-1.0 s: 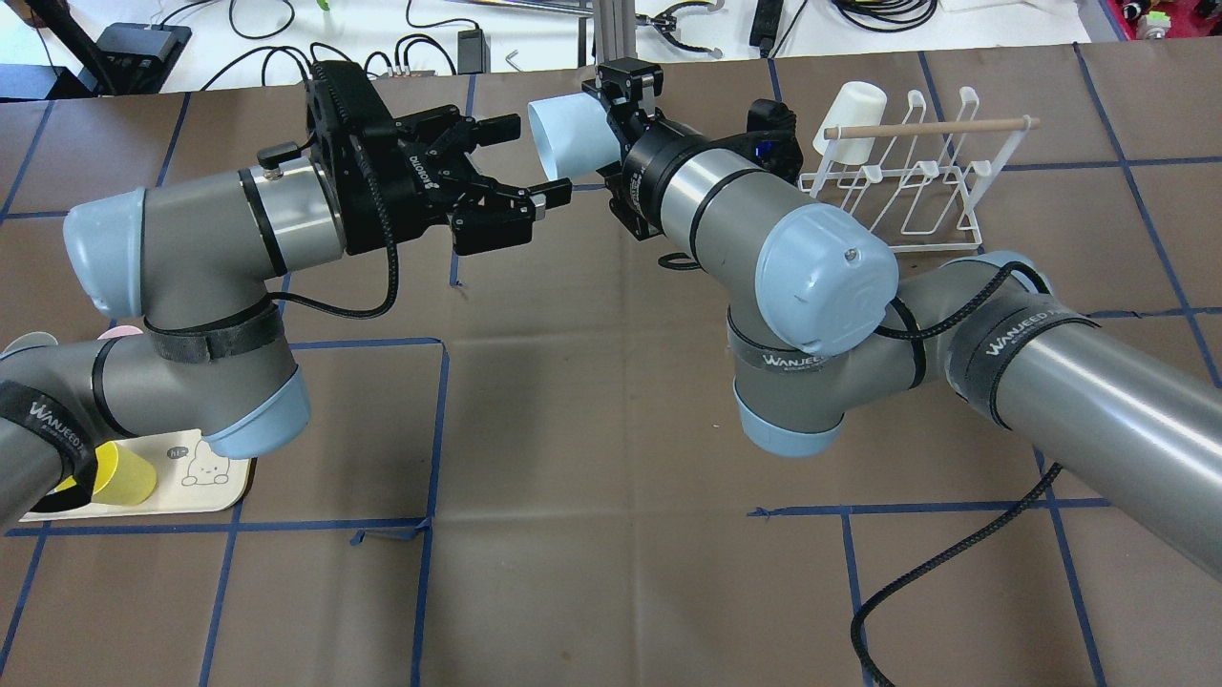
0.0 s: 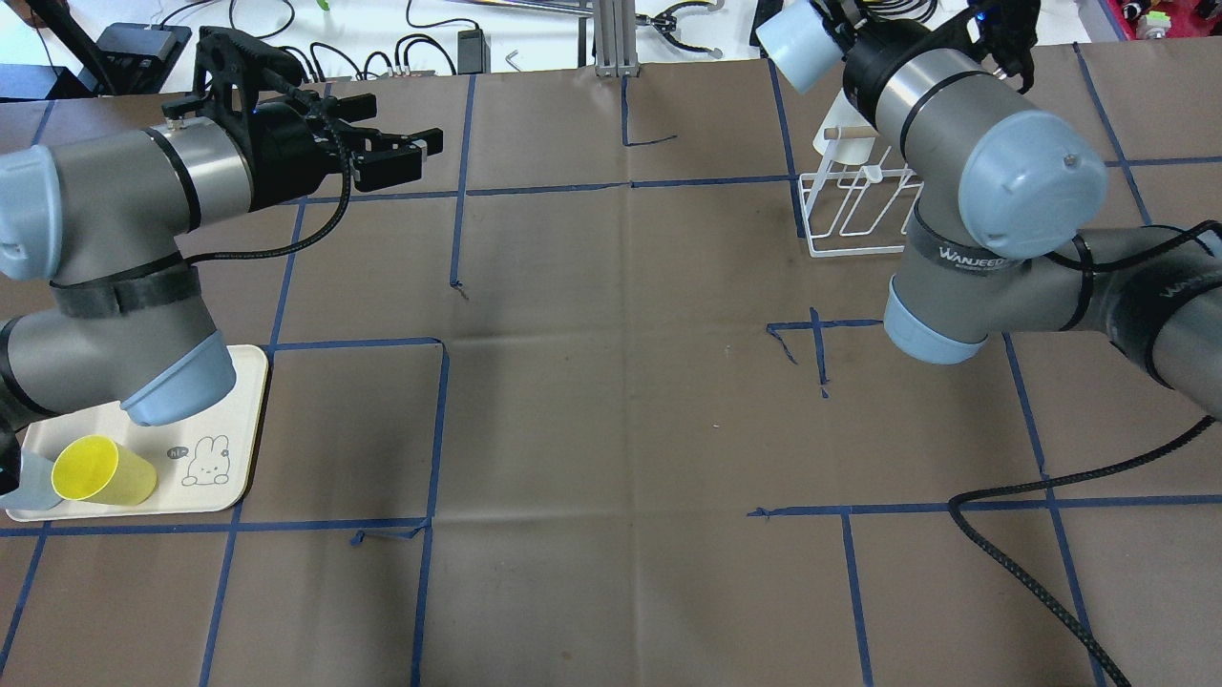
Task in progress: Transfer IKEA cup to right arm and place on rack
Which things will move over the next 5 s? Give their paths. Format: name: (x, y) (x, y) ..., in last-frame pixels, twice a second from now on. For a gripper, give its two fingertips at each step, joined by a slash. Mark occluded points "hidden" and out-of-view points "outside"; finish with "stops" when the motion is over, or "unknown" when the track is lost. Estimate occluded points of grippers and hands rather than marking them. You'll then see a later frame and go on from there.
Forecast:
light blue cup: (800, 42) (886, 50) (951, 52) (983, 47) (989, 46) (983, 58) (972, 74) (960, 105) (957, 120) stops
robot's left gripper: (380, 103)/(441, 136) (320, 90)/(388, 110) (297, 149)/(374, 163) (280, 217)/(370, 217) (246, 270)/(343, 272) (256, 235)/(350, 237) (269, 216)/(362, 216) (272, 220)/(364, 220) stops
robot's right gripper: outside/(836, 39) outside/(934, 23) outside/(1008, 14) outside/(1029, 5) (974, 17)/(1028, 23) (966, 29)/(1019, 34) (954, 49)/(1006, 54) (948, 45)/(1020, 52) (963, 10)/(1040, 17) outside (890, 15)/(974, 23)

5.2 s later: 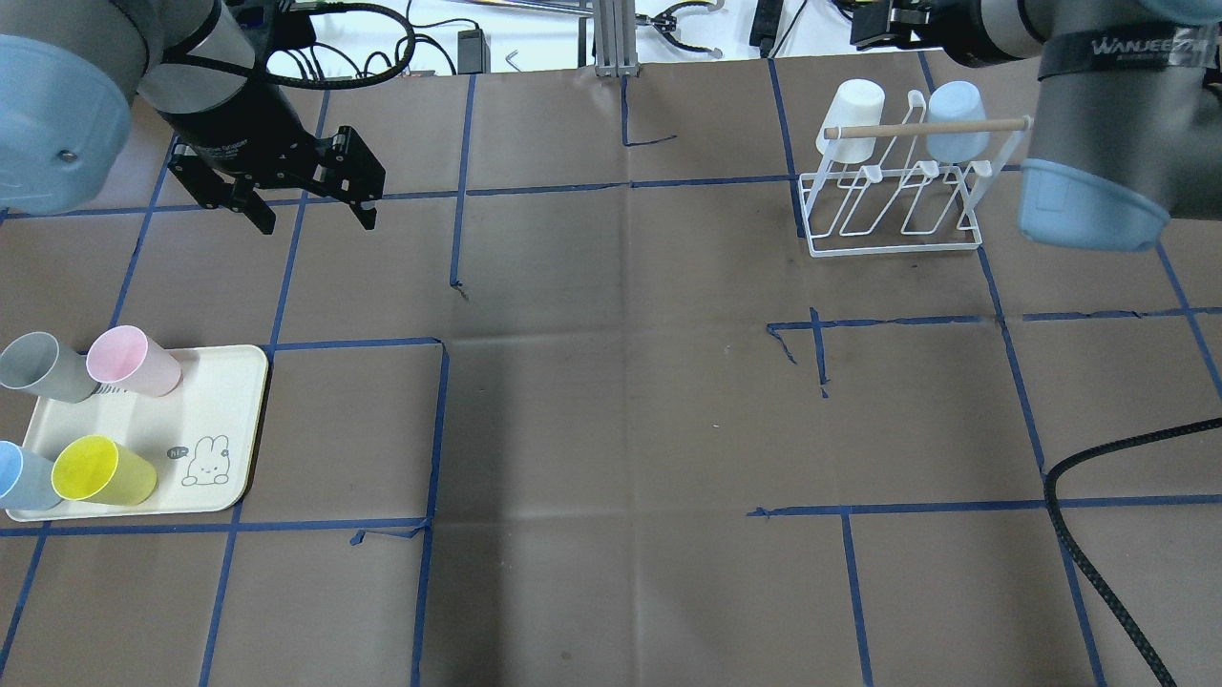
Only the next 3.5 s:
robot's right gripper: (860, 42)/(947, 49) (820, 129)/(912, 139) (797, 199)/(897, 206) (801, 209)/(902, 215) (800, 213)/(901, 218) (799, 223)/(900, 227) stops

